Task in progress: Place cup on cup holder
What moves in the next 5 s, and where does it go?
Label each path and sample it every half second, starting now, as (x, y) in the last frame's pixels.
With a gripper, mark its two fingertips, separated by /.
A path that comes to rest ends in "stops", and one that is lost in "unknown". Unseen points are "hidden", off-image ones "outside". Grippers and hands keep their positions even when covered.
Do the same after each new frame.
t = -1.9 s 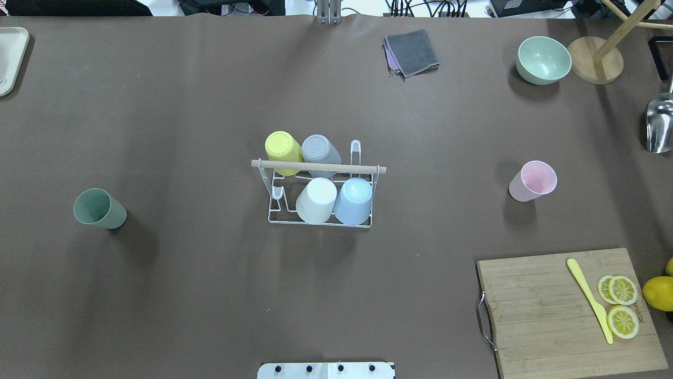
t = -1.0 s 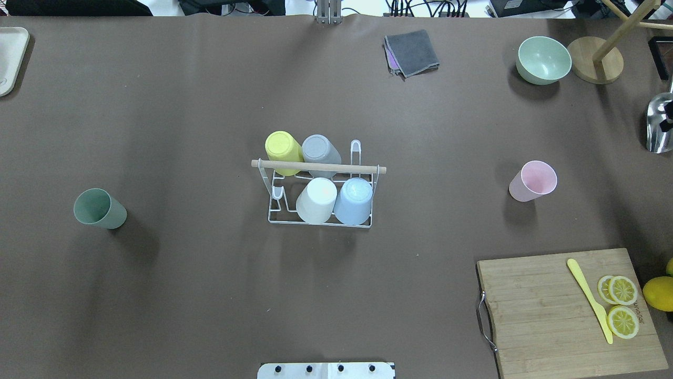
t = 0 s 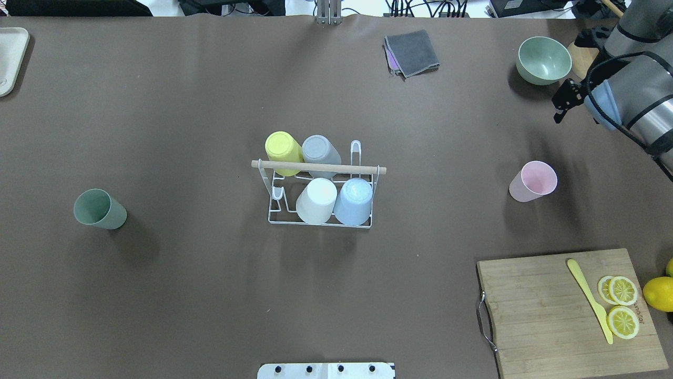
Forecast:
pink cup: (533, 181) (533, 181) (533, 181) (533, 181) (533, 181) (533, 181) (533, 181) (533, 181) (522, 160) (504, 136) (480, 118)
robot's left gripper: outside outside outside outside/(0, 60) outside/(46, 101) (43, 138)/(91, 131) (77, 157)/(122, 153) (83, 171)/(126, 169) (75, 186)/(116, 187) (77, 191)/(118, 193) (78, 201)/(119, 204)
robot's right gripper: (556, 120)/(593, 120) (525, 133)/(561, 133) (510, 139)/(548, 142) (505, 156)/(542, 159) (508, 167)/(544, 168) (509, 174)/(545, 175) (509, 182)/(544, 184) (511, 187)/(540, 189) (507, 170)/(533, 173) (484, 137)/(500, 136) (466, 118)/(473, 115)

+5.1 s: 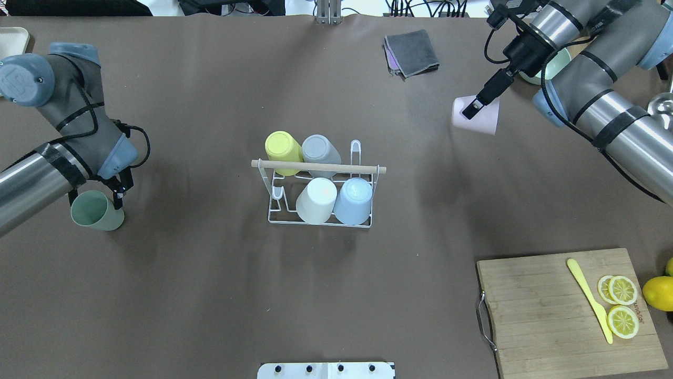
pink cup: (475, 115) (509, 118) (527, 115) (520, 111) (486, 105) (441, 97) (400, 108) (367, 126) (355, 142) (355, 148) (356, 155)
green cup: (97, 211) (95, 212) (88, 222) (80, 211) (59, 160) (31, 95) (40, 56) (40, 23) (53, 3) hidden (184, 21)
robot's left gripper: (78, 205)/(119, 208) (81, 219)/(121, 221) (84, 232)/(114, 233) (77, 222)/(106, 222) (62, 175)/(93, 171) (40, 107)/(69, 99) (49, 64)/(77, 53) (51, 26)/(75, 11) outside outside outside
robot's right gripper: (465, 117)/(467, 113) (505, 120)/(487, 114) (531, 121)/(504, 108) (531, 121)/(504, 100) (493, 118)/(472, 91) (445, 112)/(427, 83) (403, 123)/(385, 94) (372, 142)/(352, 113) (360, 158)/(340, 130) (367, 156)/(339, 119) (391, 127)/(365, 89)

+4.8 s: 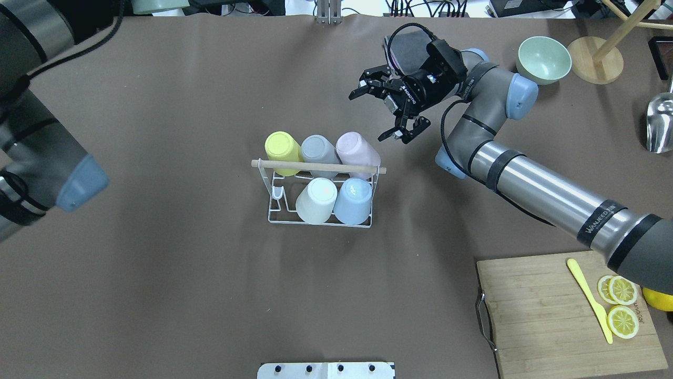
green cup: (160, 2) (237, 63) (260, 113) (265, 146) (261, 155) (262, 160) (265, 166) (274, 197) (277, 203) stops
robot's left gripper: outside (235, 46)/(262, 46) (259, 101)/(288, 104) (261, 132)/(289, 137) (257, 140)/(285, 146) (258, 143)/(285, 149) (261, 149)/(288, 155) (246, 148)/(284, 154) (212, 82)/(253, 87) (145, 4)/(189, 10) (97, 13)/(139, 20)
robot's right gripper: (379, 138)/(352, 99) (432, 105)/(403, 75) (464, 52)/(435, 63) (447, 59)/(448, 97) (467, 135)/(493, 156) (552, 169)/(580, 165) (610, 164)/(635, 150) outside outside outside outside

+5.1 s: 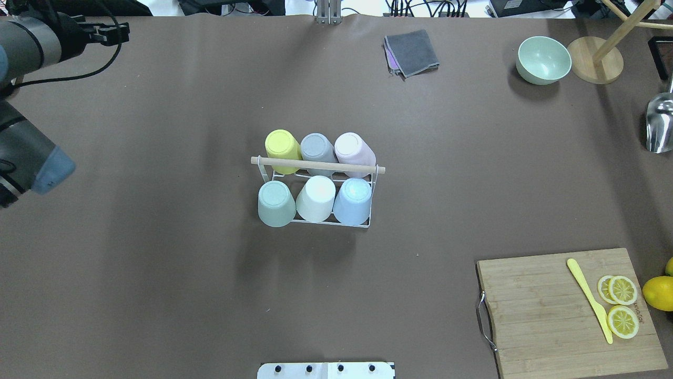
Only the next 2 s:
robot's left gripper: (87, 19)/(128, 26) (55, 57)/(95, 67) outside/(23, 91) outside outside

